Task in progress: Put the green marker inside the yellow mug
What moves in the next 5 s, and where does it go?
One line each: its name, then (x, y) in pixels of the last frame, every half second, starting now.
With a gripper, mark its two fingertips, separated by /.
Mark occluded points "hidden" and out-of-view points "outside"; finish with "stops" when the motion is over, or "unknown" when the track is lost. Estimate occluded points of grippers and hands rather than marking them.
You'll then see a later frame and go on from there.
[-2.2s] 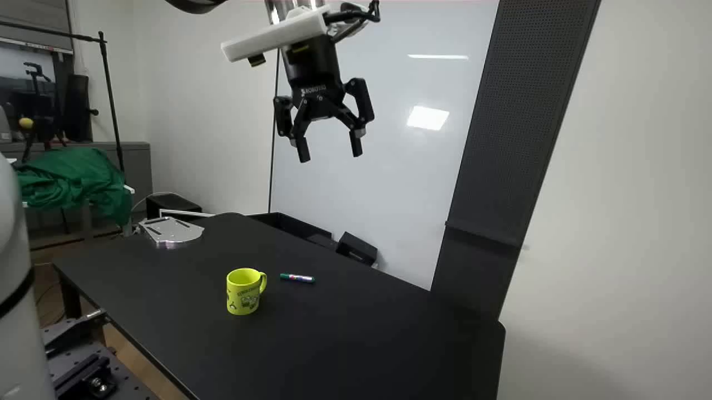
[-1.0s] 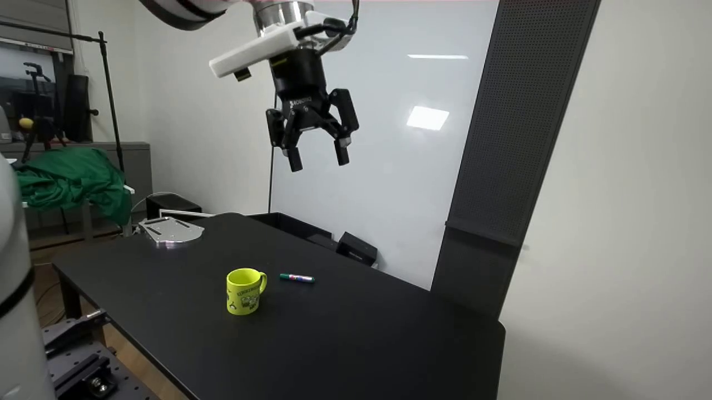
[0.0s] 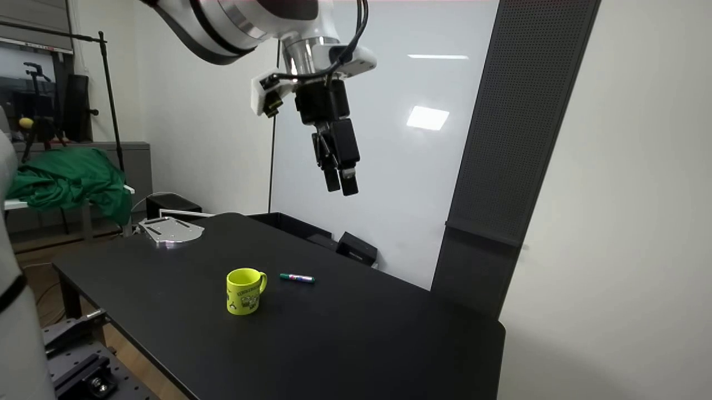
gripper: (352, 191)/(336, 189) (352, 201)/(349, 194) (335, 202)/(335, 195) (316, 201)/(317, 192) (307, 201)/(312, 191) (307, 201)/(313, 191) (308, 202)/(313, 192) (309, 204)/(313, 193) (308, 225)/(312, 214) (310, 238)/(313, 226) (308, 244)/(312, 232)

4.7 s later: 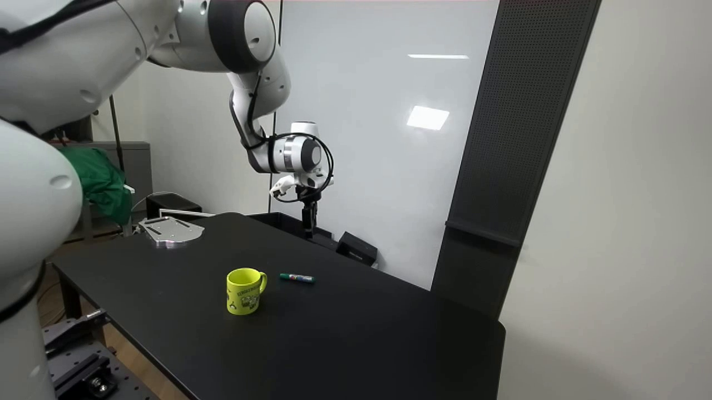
green marker: (297, 278) (297, 278) (297, 278) (298, 278) (299, 278) (300, 272) (300, 254) (299, 236) (290, 231) (284, 233) (280, 236)
gripper: (310, 237)/(313, 226) (305, 257)/(310, 244) (304, 277)/(309, 262) (306, 288)/(311, 275) (309, 287)/(311, 283) (318, 279)/(320, 276) (321, 255)/(322, 254) (319, 231)/(319, 231) (310, 225)/(309, 225) (305, 226)/(304, 227) (301, 230)/(300, 230)

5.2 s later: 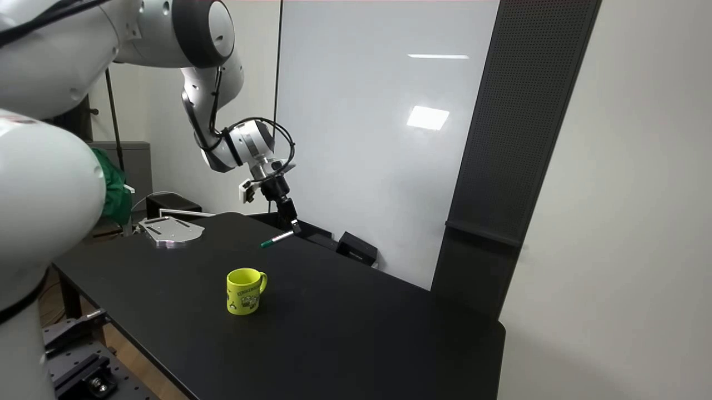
green marker: (278, 238) (270, 246) (263, 252) (257, 256) (251, 262) (249, 267) stops
gripper: (298, 232)/(297, 233) (291, 240)/(289, 241) (285, 245)/(283, 247) (277, 248)/(275, 249) (272, 253)/(270, 254) (271, 258)/(268, 259) (271, 258)/(268, 259) (271, 258)/(268, 259) (271, 258)/(268, 259) (271, 258)/(268, 259) (264, 258)/(262, 259)

